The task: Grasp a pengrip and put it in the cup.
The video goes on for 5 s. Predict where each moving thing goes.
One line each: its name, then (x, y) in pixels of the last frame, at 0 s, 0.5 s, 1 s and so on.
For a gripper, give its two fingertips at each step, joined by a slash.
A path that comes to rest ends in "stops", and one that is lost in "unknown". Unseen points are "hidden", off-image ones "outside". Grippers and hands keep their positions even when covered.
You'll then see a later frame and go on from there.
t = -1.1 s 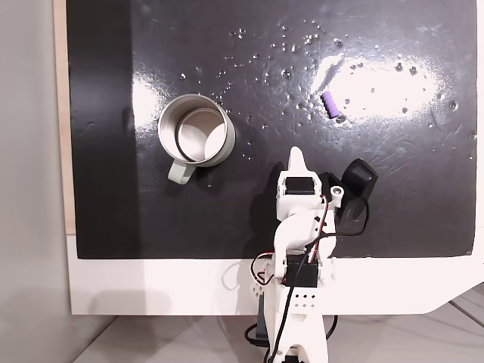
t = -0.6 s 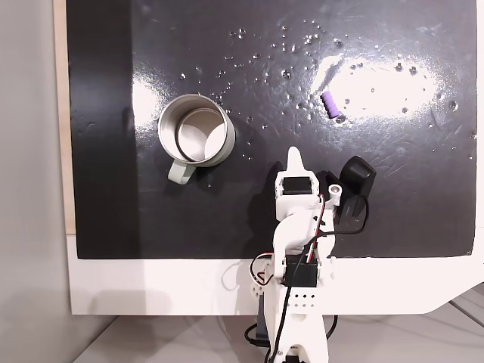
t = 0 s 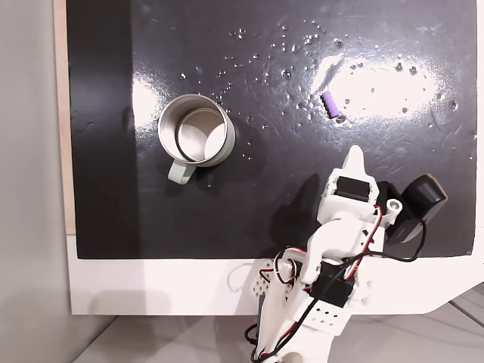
gripper: (356, 157)/(356, 157) (385, 111)/(385, 110) (371, 99)/(372, 99) (325, 123)/(346, 97) (320, 122)/(344, 94) (321, 115)/(325, 111) (329, 109)/(329, 109) (315, 97)/(315, 96) (240, 94)/(240, 93) (185, 131)/(185, 130) (187, 134)/(176, 99)

